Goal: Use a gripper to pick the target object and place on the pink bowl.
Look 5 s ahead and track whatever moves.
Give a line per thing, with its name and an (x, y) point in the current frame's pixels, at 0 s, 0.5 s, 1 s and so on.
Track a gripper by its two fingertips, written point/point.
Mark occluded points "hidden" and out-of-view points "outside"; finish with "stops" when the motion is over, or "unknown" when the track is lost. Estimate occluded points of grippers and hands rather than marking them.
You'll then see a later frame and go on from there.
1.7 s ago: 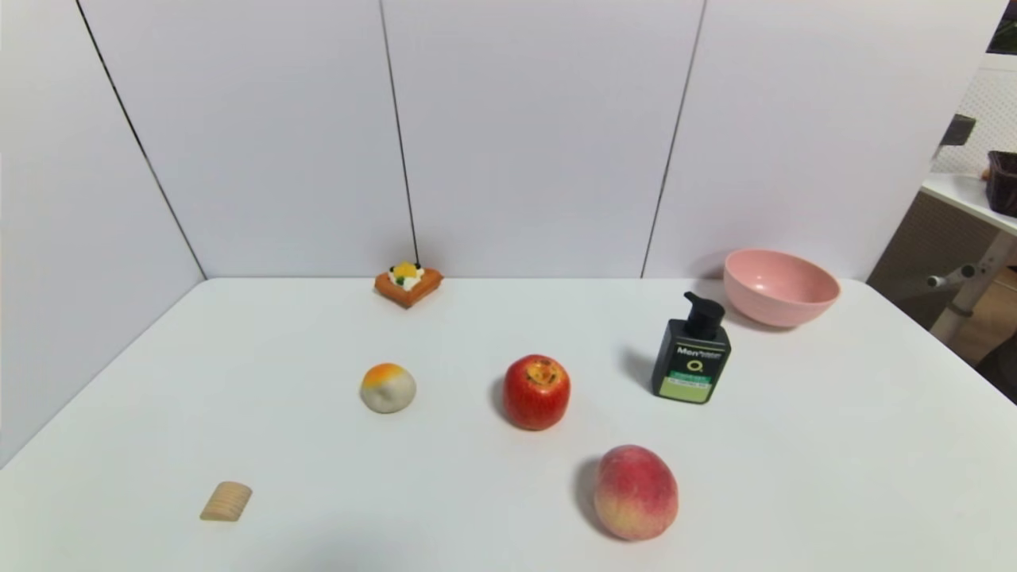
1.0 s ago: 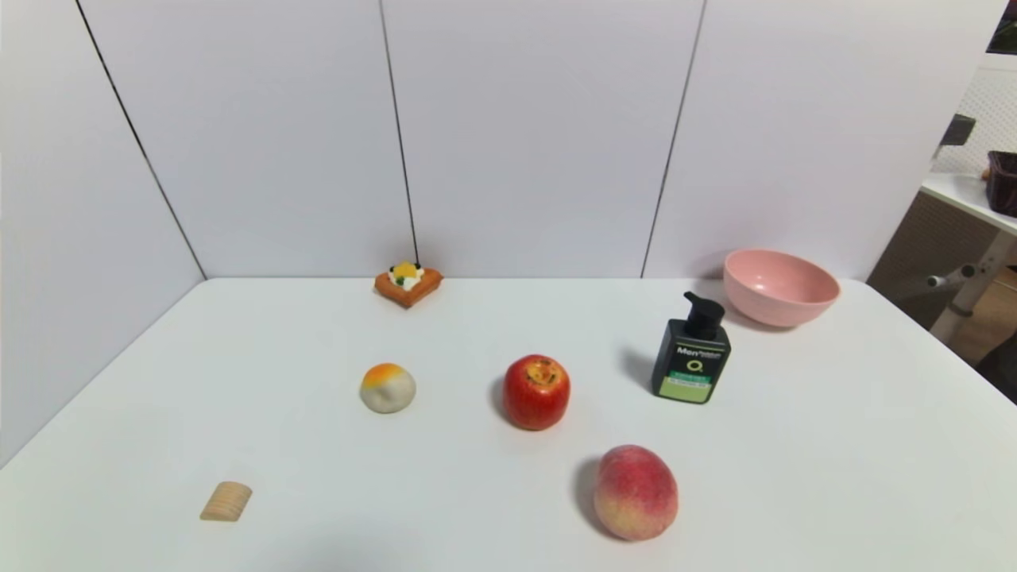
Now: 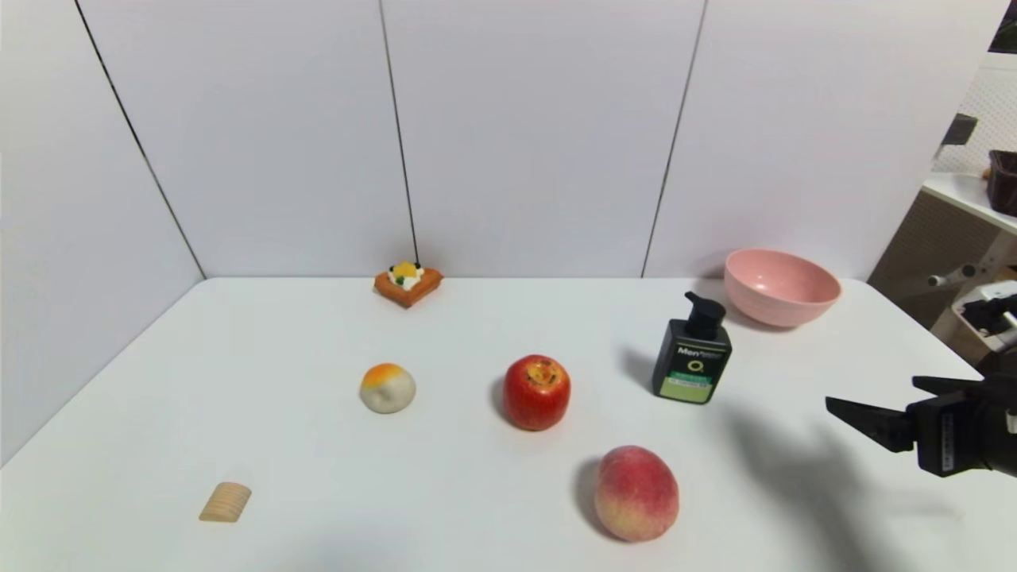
robot's right gripper: (830, 397)/(921, 376) (749, 361)/(807, 328) (738, 349)/(786, 306) (712, 376)/(754, 331) (671, 383)/(707, 337) (648, 364)/(683, 321) (647, 358)/(683, 315) (654, 346)/(690, 305) (653, 348)/(689, 306) (656, 344)/(686, 309) (666, 336)/(678, 321)

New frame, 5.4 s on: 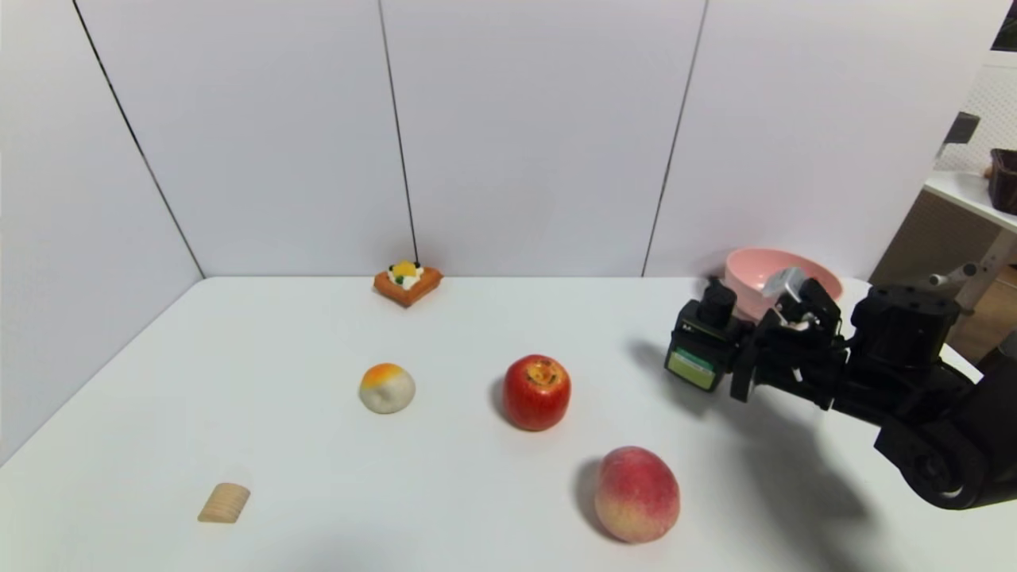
black pump bottle with green label: (705, 338) (740, 268) (780, 222) (776, 217) (784, 228) (789, 243) (787, 258) (784, 265) stops
robot's right gripper: (670, 328)/(683, 314) (702, 260)/(717, 248) (749, 207)/(766, 199) (749, 201)/(765, 194) (751, 217)/(767, 211) (766, 226)/(782, 220) (760, 241)/(776, 234) (753, 241)/(787, 228) (802, 218)/(851, 201) (922, 240)/(999, 208) (988, 389)/outside

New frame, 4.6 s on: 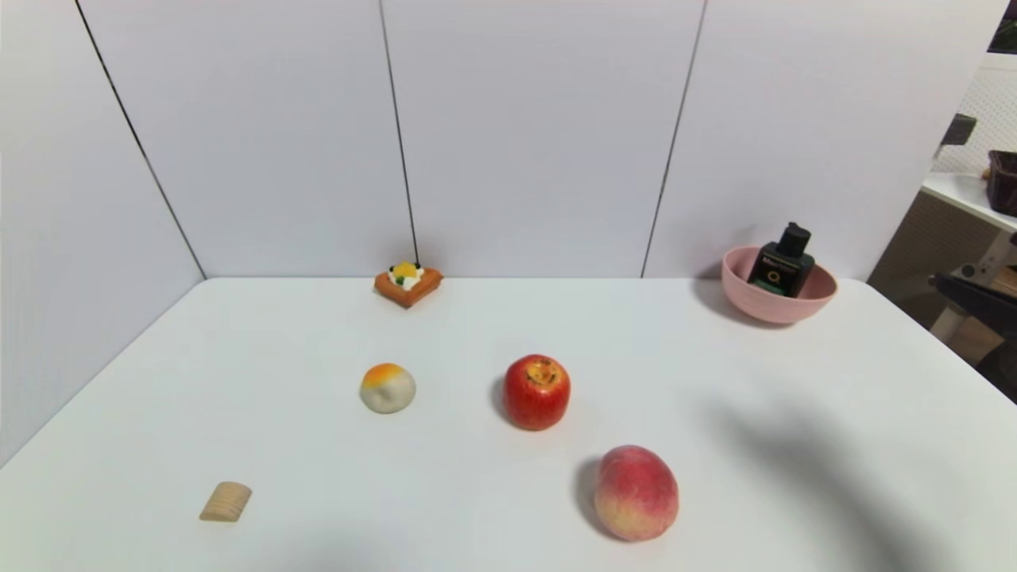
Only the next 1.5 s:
robot's right gripper: (944, 263)/outside (988, 416)/outside (992, 513)/outside outside

